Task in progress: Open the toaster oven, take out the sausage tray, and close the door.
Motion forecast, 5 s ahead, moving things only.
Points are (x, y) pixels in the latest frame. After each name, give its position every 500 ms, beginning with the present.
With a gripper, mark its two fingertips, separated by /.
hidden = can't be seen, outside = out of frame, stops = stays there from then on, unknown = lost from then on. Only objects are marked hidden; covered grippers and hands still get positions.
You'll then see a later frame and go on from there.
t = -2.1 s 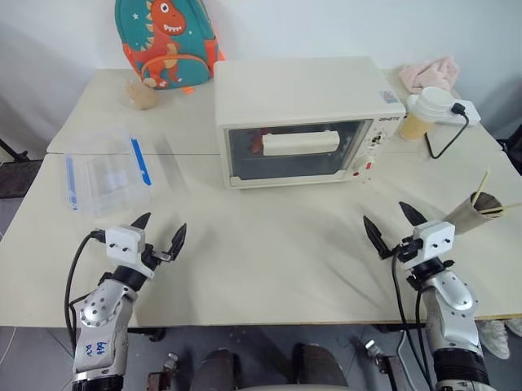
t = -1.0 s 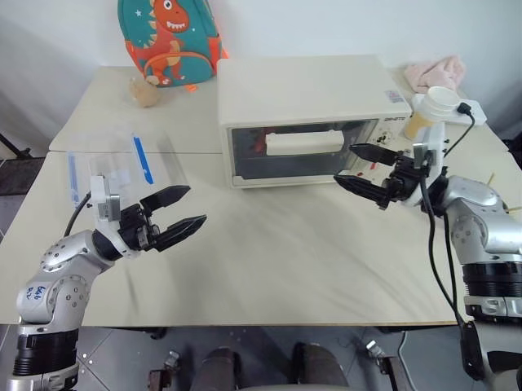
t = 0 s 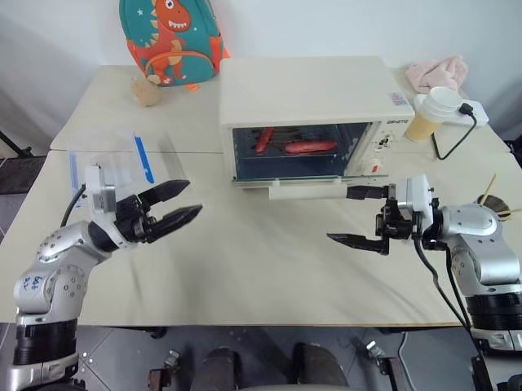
glass toaster oven door: (299, 178) (299, 173) (297, 189) (294, 209) (295, 213) (290, 214) stops
red sausage: (311, 147) (309, 147) (308, 146) (306, 146) (308, 145) (302, 145) (301, 144) (301, 143) (301, 146) (302, 150) (303, 151)
left gripper: (191, 182)/(203, 206) (229, 151)/(231, 154) (246, 180)/(248, 184) (252, 213)/(253, 216) (239, 218)/(242, 225) (204, 201)/(219, 223) (195, 198)/(217, 223) (196, 195)/(218, 221) stops
right gripper: (326, 235)/(333, 191) (325, 229)/(333, 185) (351, 221)/(369, 179) (383, 211)/(414, 171) (315, 179)/(335, 145) (295, 147)/(297, 133) (281, 156)/(283, 143) (285, 155)/(285, 148) (286, 158)/(286, 153) (288, 166)/(292, 152) (293, 164)/(296, 145)

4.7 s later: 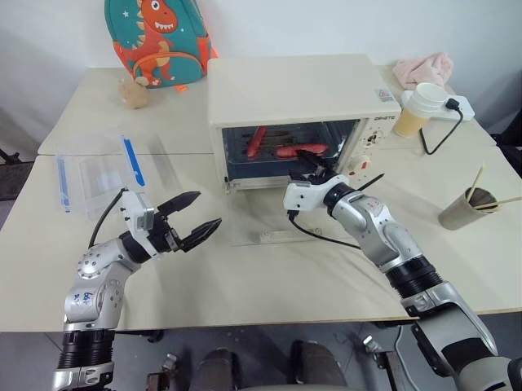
metal baking tray: (285, 144) (285, 144) (285, 144) (285, 143) (284, 144) (284, 150) (287, 164) (293, 179) (296, 187) (293, 193) (290, 194)
red sausage: (256, 142) (258, 142) (257, 142) (257, 142) (257, 143) (258, 150) (262, 165) (268, 181) (272, 189) (268, 194) (265, 197)
red sausage: (302, 151) (303, 151) (304, 149) (304, 147) (306, 148) (307, 156) (314, 173) (322, 188) (329, 196) (326, 199) (322, 200)
left gripper: (201, 192)/(222, 218) (199, 193)/(220, 218) (199, 193)/(220, 219) (198, 194)/(219, 219) (200, 191)/(221, 216) (202, 189)/(222, 214) (201, 190)/(222, 215) (197, 192)/(218, 218) (220, 193)/(229, 202) (242, 189)/(243, 194) (253, 192)/(251, 198)
right gripper: (289, 170)/(295, 150) (295, 160)/(296, 142) (295, 161)/(296, 147) (294, 162)/(295, 152) (296, 159)/(296, 153) (298, 165)/(298, 161) (303, 182)/(303, 178) (312, 198)/(312, 193) (317, 206)/(317, 201) (315, 210)/(315, 205) (311, 213)/(310, 207)

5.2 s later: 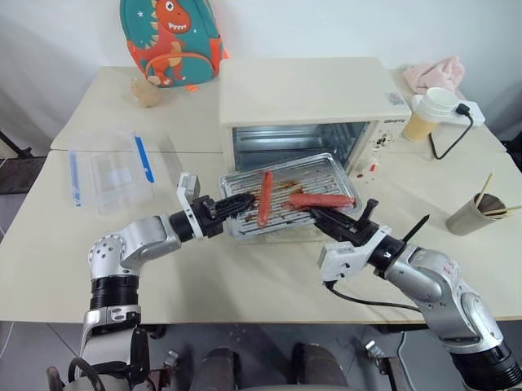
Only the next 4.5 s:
glass toaster oven door: (296, 213) (297, 213) (294, 213) (296, 208) (298, 204) (294, 160) (303, 152) (307, 152) (309, 152) (298, 152)
metal baking tray: (290, 195) (259, 189) (197, 211) (160, 214) (124, 216) (130, 216) (201, 257) (253, 245) (286, 238) (279, 241)
red sausage: (265, 198) (236, 195) (178, 220) (145, 226) (111, 232) (115, 233) (173, 265) (242, 259) (284, 254) (277, 256)
red sausage: (321, 200) (291, 194) (229, 221) (194, 213) (158, 206) (167, 209) (225, 260) (281, 263) (315, 264) (308, 263)
left gripper: (254, 196)/(253, 201) (225, 194)/(224, 199) (160, 216)/(160, 221) (130, 224)/(132, 229) (100, 233)/(104, 236) (104, 232)/(108, 235) (167, 257)/(168, 261) (222, 240)/(222, 244) (250, 232)/(250, 236) (209, 243)/(214, 246)
right gripper: (310, 214)/(309, 208) (313, 265)/(320, 228) (359, 242)/(360, 238) (351, 232)/(351, 228) (343, 223)/(342, 219) (348, 167)/(349, 164) (359, 191)/(359, 188) (373, 246)/(373, 243) (381, 276)/(381, 272) (374, 272)/(376, 263)

